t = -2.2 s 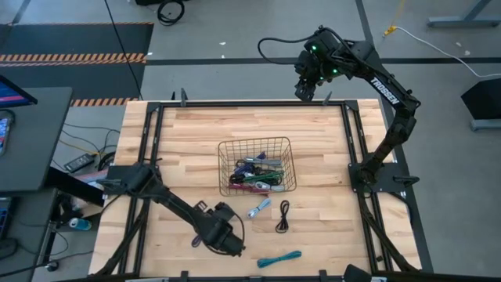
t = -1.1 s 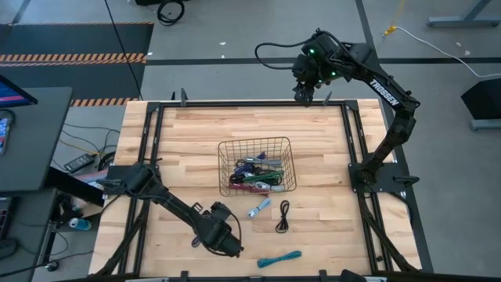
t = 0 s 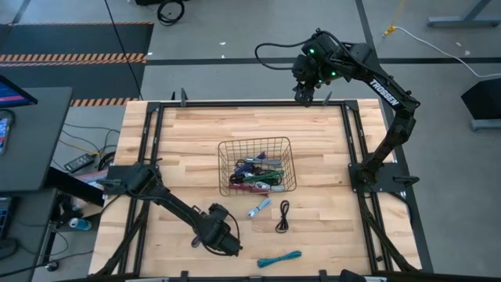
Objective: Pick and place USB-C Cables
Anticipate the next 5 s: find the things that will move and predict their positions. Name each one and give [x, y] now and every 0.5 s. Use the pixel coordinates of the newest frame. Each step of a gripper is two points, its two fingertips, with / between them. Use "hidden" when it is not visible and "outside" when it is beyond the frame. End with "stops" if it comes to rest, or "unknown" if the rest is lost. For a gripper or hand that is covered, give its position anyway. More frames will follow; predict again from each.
purple coiled cable: [204, 233] [204, 233] [205, 236] hidden hidden [254, 165] [252, 168] [251, 171] [250, 174] [251, 177] [251, 180]
robot's left gripper: [204, 222]/[211, 228] [204, 227]/[211, 232] [208, 230]/[208, 230] [224, 224]/[224, 225] [245, 188]/[245, 188] [257, 153]/[257, 153] [262, 159]/[262, 159] [262, 172]/[262, 173] [262, 171]/[262, 173] [259, 168]/[261, 175] [252, 191]/[254, 198]
robot's right gripper: [293, 91]/[296, 82] [293, 91]/[296, 82] [293, 91]/[296, 82] [292, 90]/[296, 81] [292, 90]/[295, 81] [292, 90]/[296, 81] [292, 89]/[296, 81] [292, 89]/[296, 80] [292, 89]/[296, 80] [295, 86]/[299, 77] [310, 84]/[315, 75]

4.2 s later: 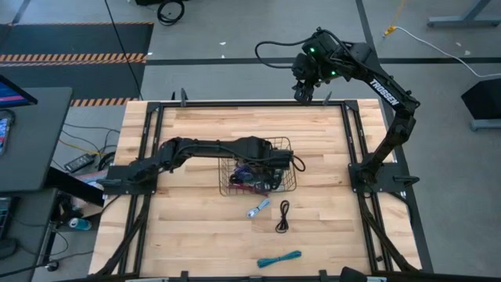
purple coiled cable: [250, 175] [251, 178] [252, 181] stops
wire basket: [257, 166] [256, 170] [255, 174] stops
robot's left gripper: [261, 169]/[262, 174] [255, 175]/[258, 181] [247, 196]/[250, 202] [245, 186]/[250, 192] [246, 174]/[248, 181] [247, 168]/[247, 176] [238, 143]/[239, 151] [232, 119]/[234, 127] [228, 108]/[231, 116] [228, 109]/[231, 116] [230, 116]/[233, 123]
robot's right gripper: [292, 89]/[296, 80] [300, 84]/[304, 75] [311, 83]/[316, 75] [303, 109]/[307, 102] [300, 153]/[304, 145] [312, 193]/[319, 186] [317, 201]/[324, 195] [313, 240]/[320, 235] [303, 257]/[309, 252] [302, 251]/[306, 247] [300, 244]/[304, 240]

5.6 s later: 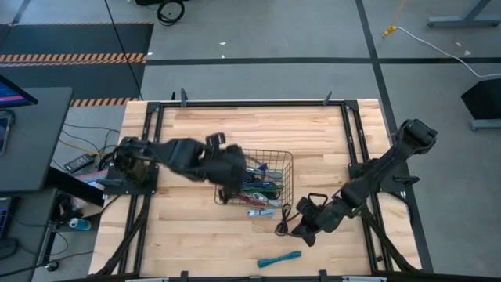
black coiled cable: [283, 220] [283, 220] [283, 220] [283, 220] [283, 220] [283, 220] [283, 219] [282, 220] [277, 222] [273, 191] [266, 171]
robot's right gripper: [291, 233]/[291, 233] [285, 215]/[285, 215] [285, 205]/[285, 205] [288, 221]/[288, 221] [291, 234]/[293, 230] [284, 237]/[286, 230] [283, 233]/[284, 226] [282, 229]/[282, 229] [268, 233]/[268, 232] [267, 193]/[267, 193] [266, 168]/[266, 168]

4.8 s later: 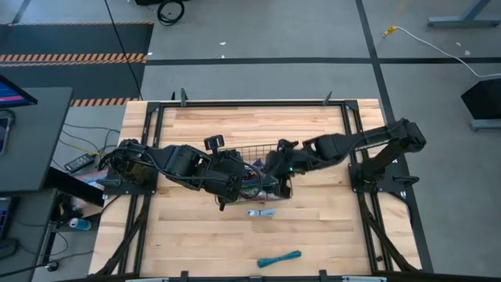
teal coiled cable: [279, 259] [279, 259] [279, 259] [279, 259] [279, 259] [279, 259] [279, 259] [279, 259] [279, 259] [277, 256] [271, 251]
robot's right gripper: [267, 173]/[267, 173] [264, 170]/[264, 170] [266, 172]/[266, 172] [263, 170]/[263, 170] [263, 173]/[263, 170] [258, 172]/[257, 168] [286, 213]/[286, 213] [297, 262]/[297, 262] [296, 274]/[296, 274] [289, 261]/[289, 261] [277, 243]/[277, 243]

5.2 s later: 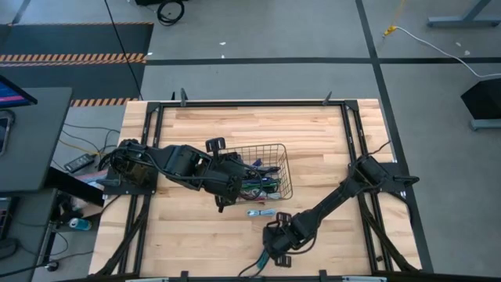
purple coiled cable: [249, 180] [249, 180] [249, 180] [249, 180] [249, 180] [249, 180] [249, 180] [249, 178] [251, 169] stops
wire basket: [251, 174] [251, 173] [251, 173] [251, 173] [251, 173] [251, 173] [251, 173] [252, 171] [254, 161] stops
black coiled cable: [264, 171] [264, 171] [264, 171] [264, 171] [264, 171] [264, 171] [264, 171] [264, 169] [265, 160] stops
robot's left gripper: [235, 165]/[236, 173] [235, 164]/[236, 173] [235, 167]/[236, 176] [232, 182]/[234, 191] [230, 183]/[234, 190] [231, 179]/[235, 186] [231, 179]/[235, 185] [231, 179]/[235, 185] [231, 179]/[235, 185] [233, 174]/[237, 181] [243, 189]/[246, 194]
robot's right gripper: [275, 238]/[275, 238] [275, 232]/[275, 232] [275, 234]/[275, 233] [287, 185]/[287, 185] [280, 172]/[280, 172] [260, 179]/[260, 179] [252, 163]/[252, 163] [254, 150]/[254, 150] [257, 137]/[257, 137] [255, 131]/[255, 131] [316, 121]/[316, 121]

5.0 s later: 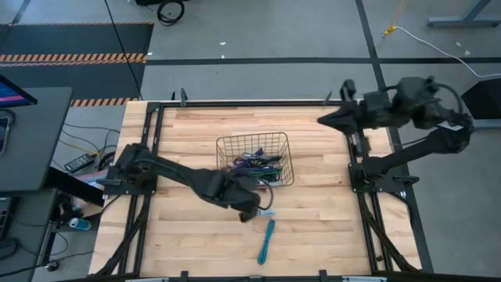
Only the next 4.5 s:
wire basket: [254, 161] [249, 161] [243, 161] [237, 161] [237, 161] [241, 160] [244, 161] stops
black coiled cable: [265, 160] [259, 158] [253, 156] [247, 154] [247, 154] [252, 154] [256, 157] stops
robot's left gripper: [243, 189]/[246, 194] [254, 206]/[257, 211] [251, 208]/[253, 211] [257, 177]/[258, 179] [244, 178]/[244, 178] [240, 184]/[240, 184] [238, 183]/[238, 183] stops
robot's right gripper: [316, 121]/[316, 121] [324, 129]/[324, 129] [321, 124]/[321, 124] [292, 141]/[292, 141] [274, 160]/[274, 160] [273, 168]/[273, 168] [279, 178]/[279, 178] [265, 187]/[265, 187] [257, 201]/[257, 201] [250, 193]/[250, 193]

